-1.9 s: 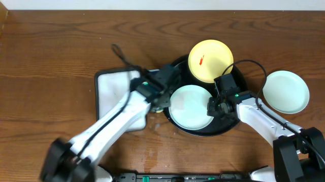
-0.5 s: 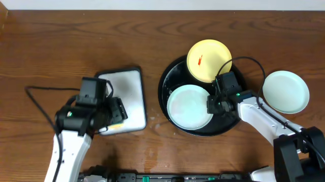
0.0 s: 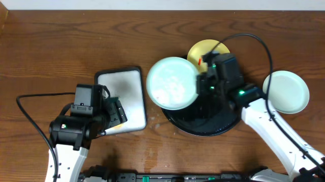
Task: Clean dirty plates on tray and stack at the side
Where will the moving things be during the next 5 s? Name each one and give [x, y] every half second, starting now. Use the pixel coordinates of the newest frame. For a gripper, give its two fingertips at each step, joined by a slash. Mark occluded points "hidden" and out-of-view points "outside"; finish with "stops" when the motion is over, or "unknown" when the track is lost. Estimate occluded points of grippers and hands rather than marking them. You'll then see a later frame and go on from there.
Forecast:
pale green plate: [173, 83] [129, 88] [118, 86] [117, 85] [118, 84] [117, 80] [118, 77] [117, 75] [124, 78] [133, 82] [194, 76]
robot's right gripper: [195, 77]/[195, 77] [152, 79]/[152, 79] [137, 70]/[137, 70] [136, 70]/[136, 70] [137, 69]/[137, 69] [136, 66]/[136, 66] [135, 62]/[135, 62] [135, 61]/[135, 61] [139, 66]/[139, 66] [151, 71]/[151, 71] [220, 76]/[220, 76]

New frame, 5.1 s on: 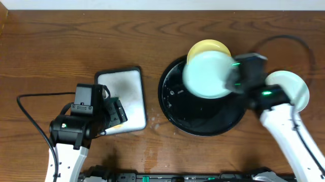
pale green plate: [209, 74] [270, 83] [284, 93] [287, 91] stops
yellow plate: [209, 61] [209, 61] [209, 61] [209, 61] [209, 61] [207, 71] [201, 93] [199, 98] stops
robot's left gripper: [102, 119]/[123, 111] [102, 119]/[123, 111] [102, 119]/[123, 111] [102, 119]/[123, 111] [102, 119]/[123, 111] [102, 119]/[123, 111] [102, 119]/[123, 111] [102, 119]/[123, 111] [102, 119]/[123, 111] [100, 119]/[119, 110] [114, 116]/[119, 114]
robot's right gripper: [238, 79]/[238, 79] [292, 98]/[292, 98] [300, 102]/[307, 111] [252, 72]/[263, 78] [222, 67]/[233, 68] [228, 73]/[228, 73] [222, 100]/[222, 100] [218, 96]/[228, 98] [218, 99]/[221, 99] stops

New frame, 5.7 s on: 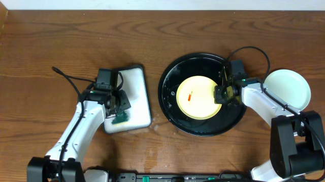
yellow plate: [199, 98] [199, 98] [199, 98] [199, 98] [199, 98] [199, 98] [197, 100] [195, 101] [192, 101] stops
green and yellow sponge: [119, 111] [120, 109] [122, 108] [127, 101] [133, 94] [158, 89] [178, 96] [188, 101] [187, 98] [194, 99] [185, 97]
robot's left gripper: [112, 107]/[124, 102] [113, 102]/[114, 101] [111, 99]/[123, 94] [120, 109]/[126, 107] [122, 110]/[123, 109] [160, 89]/[161, 89] [188, 104]/[189, 104] [185, 104]/[186, 103] [182, 97]/[183, 97] [203, 107]/[204, 107] [178, 100]/[179, 99]
robot's right gripper: [220, 98]/[220, 98] [220, 98]/[220, 98] [220, 98]/[220, 98] [220, 98]/[220, 98] [220, 98]/[220, 98] [219, 98]/[219, 98] [217, 101]/[217, 101] [216, 101]/[216, 101] [213, 103]/[213, 103] stops

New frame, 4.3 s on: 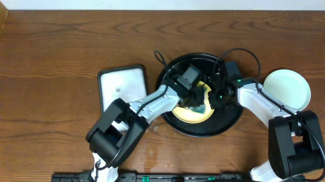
yellow plate: [192, 102] [192, 102] [191, 103] [188, 104] [188, 104] [188, 104] [189, 102] [180, 92] [152, 80] [127, 80] [120, 77]
green and yellow sponge: [198, 100] [189, 98] [179, 96] [166, 96] [134, 93] [121, 109] stops
robot's left gripper: [200, 102]/[201, 101] [190, 105]/[192, 105] [171, 98]/[172, 98] [160, 93]/[162, 93] [127, 94]/[128, 93] [114, 103]/[131, 97] [98, 115]/[120, 107] [94, 119]/[118, 110] stops
robot's right gripper: [213, 103]/[213, 103] [212, 102]/[212, 102] [211, 103]/[211, 103] [209, 103]/[209, 103] [209, 103]/[209, 103] [208, 103]/[209, 103] [208, 102]/[208, 102] [205, 79]/[205, 79] [172, 72]/[172, 72] [147, 65]/[147, 65] [140, 64]/[140, 64]

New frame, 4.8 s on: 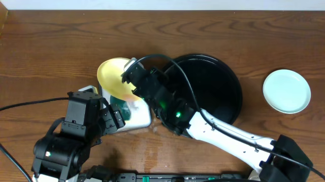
yellow plate: [121, 79] [119, 74] [119, 73] [119, 72] [120, 72] [119, 71] [117, 70] [119, 71] [123, 71] [138, 78] [192, 74]
robot's right gripper: [141, 65]/[141, 65] [139, 62]/[139, 62] [139, 61]/[139, 61] [139, 61]/[139, 61] [139, 61]/[139, 61] [134, 61]/[134, 61] [134, 61]/[134, 61] [136, 58]/[136, 58] [140, 62]/[140, 62] [154, 71]/[154, 71] [215, 68]/[215, 68]

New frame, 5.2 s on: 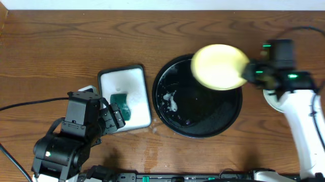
yellow plate: [220, 67] [292, 86] [289, 89] stops
robot's left gripper: [94, 119]/[119, 110] [94, 119]/[118, 110] [94, 119]/[118, 110] [94, 119]/[118, 110] [94, 119]/[118, 110] [94, 119]/[118, 110] [94, 119]/[118, 110] [94, 119]/[118, 110] [94, 119]/[118, 110] [78, 103]/[102, 92] [69, 103]/[94, 96]
robot's right gripper: [249, 72]/[249, 72] [312, 105]/[312, 105] [294, 89]/[301, 101] [234, 98]/[250, 98] [224, 116]/[246, 105] [223, 133]/[249, 113] [227, 111]/[255, 99] [227, 108]/[254, 100] stops

